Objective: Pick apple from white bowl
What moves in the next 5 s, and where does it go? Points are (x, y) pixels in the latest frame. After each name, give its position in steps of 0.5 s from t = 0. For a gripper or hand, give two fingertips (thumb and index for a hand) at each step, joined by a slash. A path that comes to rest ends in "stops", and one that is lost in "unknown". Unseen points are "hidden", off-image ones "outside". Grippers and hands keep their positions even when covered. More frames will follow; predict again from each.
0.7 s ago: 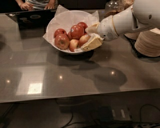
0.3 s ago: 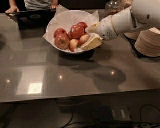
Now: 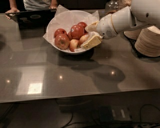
robot gripper: (85, 29)/(81, 47) (85, 28)/(81, 45) (84, 28)/(80, 44) (84, 29)/(80, 45) (84, 31)/(81, 47) (83, 32)/(80, 47) (83, 33)/(81, 48) (83, 34)/(81, 47) stops
human hand on the left: (20, 12)/(10, 18) (20, 12)/(10, 18) (19, 12)/(10, 18) (19, 12)/(10, 18) (19, 12)/(10, 18) (19, 12)/(10, 18) (19, 12)/(10, 18) (19, 12)/(10, 18) (24, 11)/(18, 15) (28, 10)/(25, 12) (28, 10)/(25, 12)

